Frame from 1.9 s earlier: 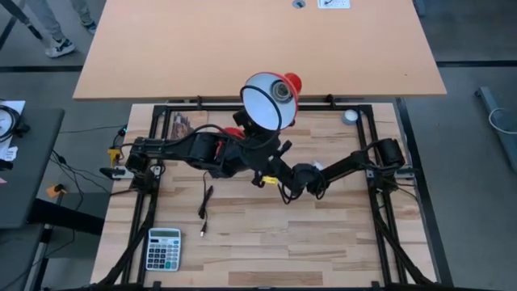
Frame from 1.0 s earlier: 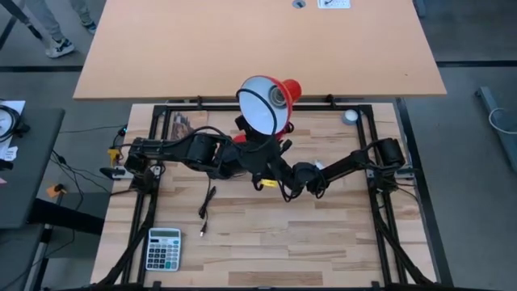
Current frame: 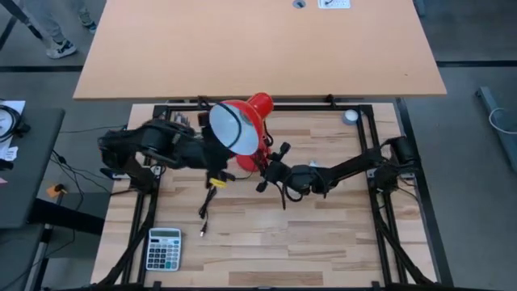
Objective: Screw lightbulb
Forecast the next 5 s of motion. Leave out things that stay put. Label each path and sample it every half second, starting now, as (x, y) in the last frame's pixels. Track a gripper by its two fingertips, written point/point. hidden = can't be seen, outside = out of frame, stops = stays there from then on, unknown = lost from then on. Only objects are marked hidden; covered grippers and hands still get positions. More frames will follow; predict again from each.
red desk lamp: (242, 132) (236, 139) (238, 133) (240, 127) (241, 122) (256, 126) (270, 131) (268, 130) (264, 128) stops
left gripper: (236, 133)/(239, 152) (225, 133)/(227, 150) (237, 141)/(239, 157) (250, 150)/(251, 163) (256, 157)/(256, 166) (248, 153)/(249, 162) (243, 149)/(246, 158) (243, 149)/(246, 158) (244, 149)/(246, 161) (231, 155)/(233, 167) (226, 157)/(226, 165)
right gripper: (252, 154)/(250, 158) (255, 159)/(254, 164) (257, 154)/(257, 159) (260, 149)/(260, 154) (261, 146)/(262, 151) (264, 146)/(265, 158) (271, 145)/(272, 162) (286, 145)/(285, 160) (297, 164)/(296, 179) (298, 171)/(297, 186) (298, 168)/(297, 178)

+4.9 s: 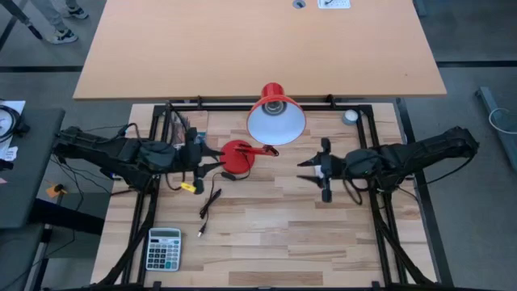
left gripper: (225, 154)/(226, 162) (227, 172)/(227, 175) (229, 182)/(229, 184) (225, 178)/(225, 180) (222, 176)/(222, 178) (220, 175)/(220, 177) (214, 173)/(214, 175) (209, 172)/(209, 173) (205, 171)/(205, 172) stops
right gripper: (296, 165)/(296, 176) (305, 182)/(305, 184) (297, 185)/(297, 188) (301, 184)/(301, 186) (305, 182)/(305, 184) (307, 181)/(307, 183) (311, 178)/(311, 180) (316, 175)/(316, 178) (320, 173)/(320, 175) (323, 169)/(323, 171) (324, 170)/(324, 172)

